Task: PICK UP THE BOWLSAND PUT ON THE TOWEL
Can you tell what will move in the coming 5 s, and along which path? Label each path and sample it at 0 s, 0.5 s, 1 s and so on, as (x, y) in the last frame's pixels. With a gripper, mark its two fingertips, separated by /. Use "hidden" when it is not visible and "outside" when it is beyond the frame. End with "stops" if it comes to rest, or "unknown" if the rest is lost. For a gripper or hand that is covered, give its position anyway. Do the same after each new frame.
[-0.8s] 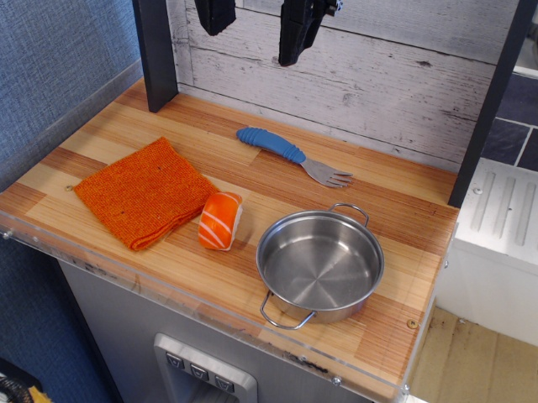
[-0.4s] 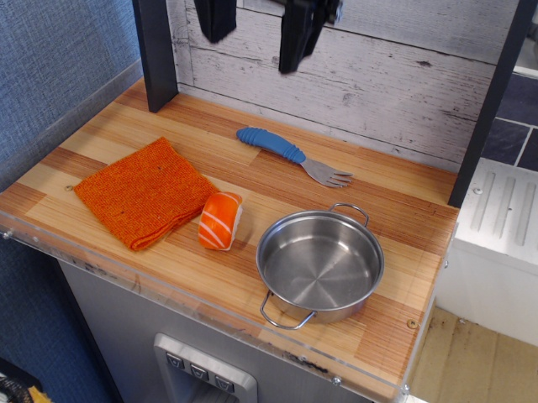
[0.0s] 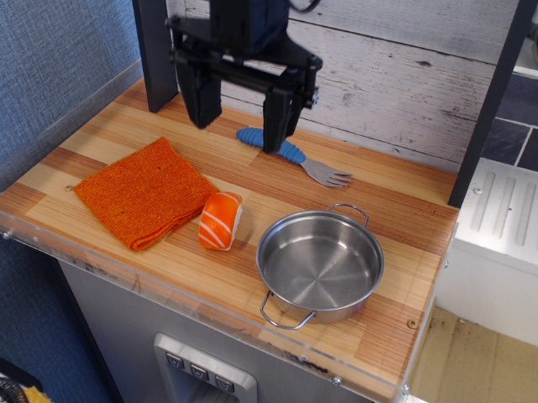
steel pot: (319, 266) (319, 266) (319, 266) (319, 266) (319, 266) (324, 269) (328, 276) (318, 247) (263, 180) (195, 136) (157, 155)
black robot gripper: (203, 127)/(272, 152) (221, 174)/(286, 194) (215, 215)/(274, 234) (228, 234)/(282, 252) (245, 248)/(288, 264) (260, 256)/(279, 265) (265, 262)/(277, 269) (255, 233)/(266, 240) (200, 174)/(211, 179) (133, 133)/(143, 138) (99, 154)/(109, 158)

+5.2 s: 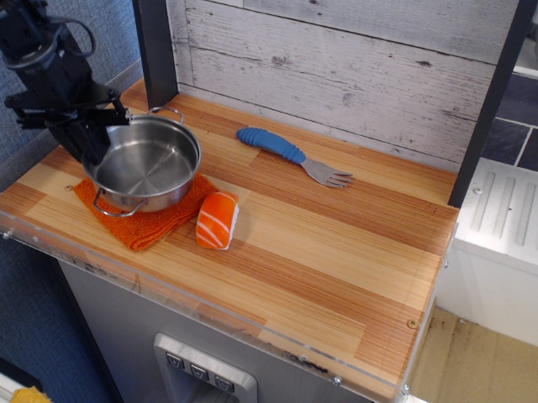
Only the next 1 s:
steel pot: (142, 163) (140, 171) (137, 179)
black robot gripper: (85, 162)/(96, 165) (78, 169)/(104, 170) (70, 176)/(111, 174)

